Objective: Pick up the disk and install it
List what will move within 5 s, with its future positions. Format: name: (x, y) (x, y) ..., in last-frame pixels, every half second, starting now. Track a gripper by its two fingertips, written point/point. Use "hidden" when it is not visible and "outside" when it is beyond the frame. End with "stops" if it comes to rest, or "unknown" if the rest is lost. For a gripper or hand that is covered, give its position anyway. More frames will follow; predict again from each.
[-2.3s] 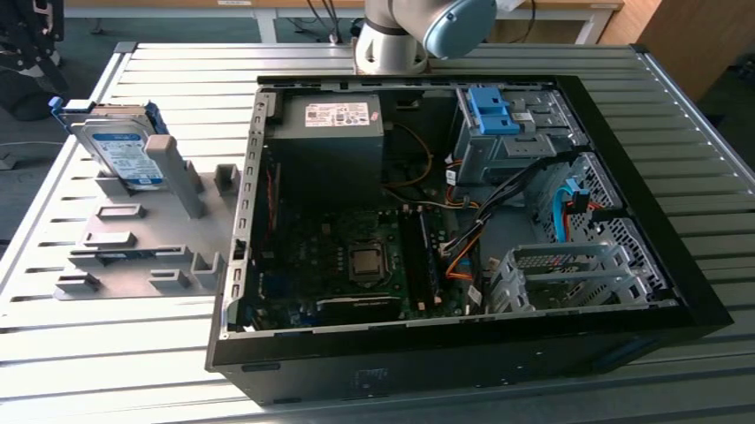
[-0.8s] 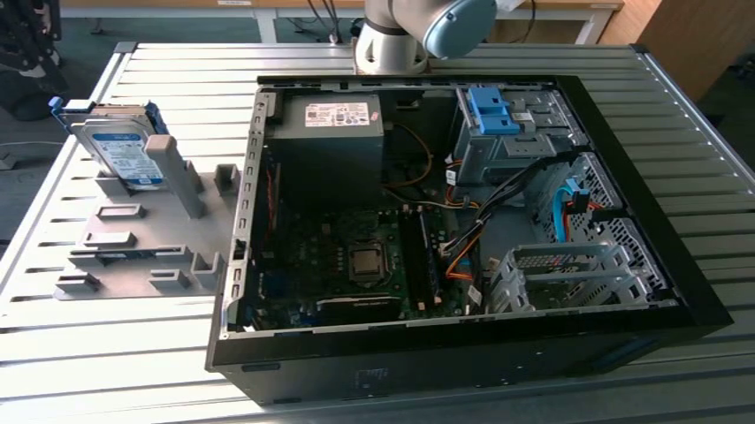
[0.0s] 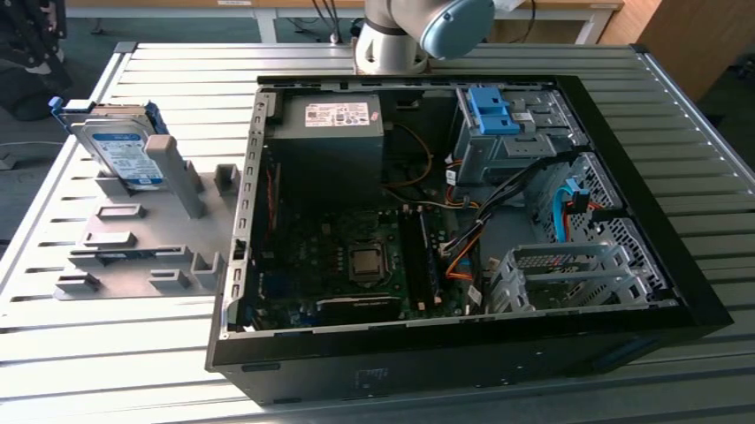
gripper: (70, 91)/(70, 91) (73, 87)/(66, 95) (81, 84)/(65, 104) (86, 87)/(68, 110) (86, 93)/(70, 116) (86, 98)/(71, 121) (89, 101)/(74, 124) (92, 105)/(77, 128) (93, 106)/(79, 129) (96, 111)/(82, 134) (96, 115)/(85, 134)

